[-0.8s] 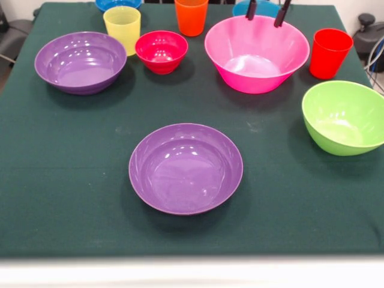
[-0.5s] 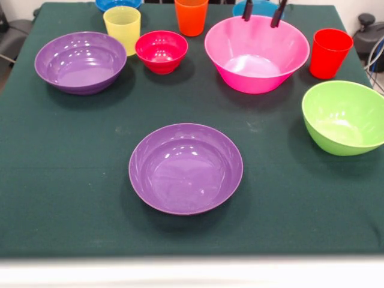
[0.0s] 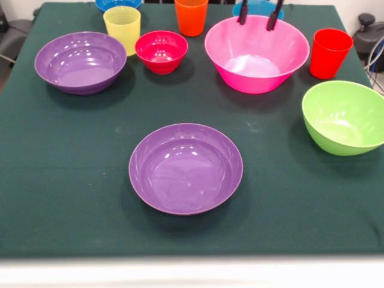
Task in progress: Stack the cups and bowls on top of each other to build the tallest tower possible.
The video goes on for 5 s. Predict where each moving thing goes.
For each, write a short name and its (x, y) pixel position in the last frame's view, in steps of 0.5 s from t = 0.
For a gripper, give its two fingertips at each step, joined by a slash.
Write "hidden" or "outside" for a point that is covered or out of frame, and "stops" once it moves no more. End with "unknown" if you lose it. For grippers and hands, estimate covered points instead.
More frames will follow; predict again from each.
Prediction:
red cup: (331, 53) (331, 53) (331, 53) (331, 53) (330, 53) (337, 55) (338, 54) (332, 42) (312, 24) (264, 28) (218, 44)
large pink bowl: (257, 54) (257, 54) (257, 54) (251, 53) (247, 54) stops
robot gripper: (241, 23)/(269, 30) (286, 25)/(314, 30) (312, 30)/(340, 33) (310, 42)/(337, 44) (299, 56)/(325, 56) (312, 60)/(322, 60) (314, 59)/(323, 59) (305, 48)/(315, 48) (282, 30)/(292, 31) (234, 35)/(245, 36) (191, 52)/(202, 52)

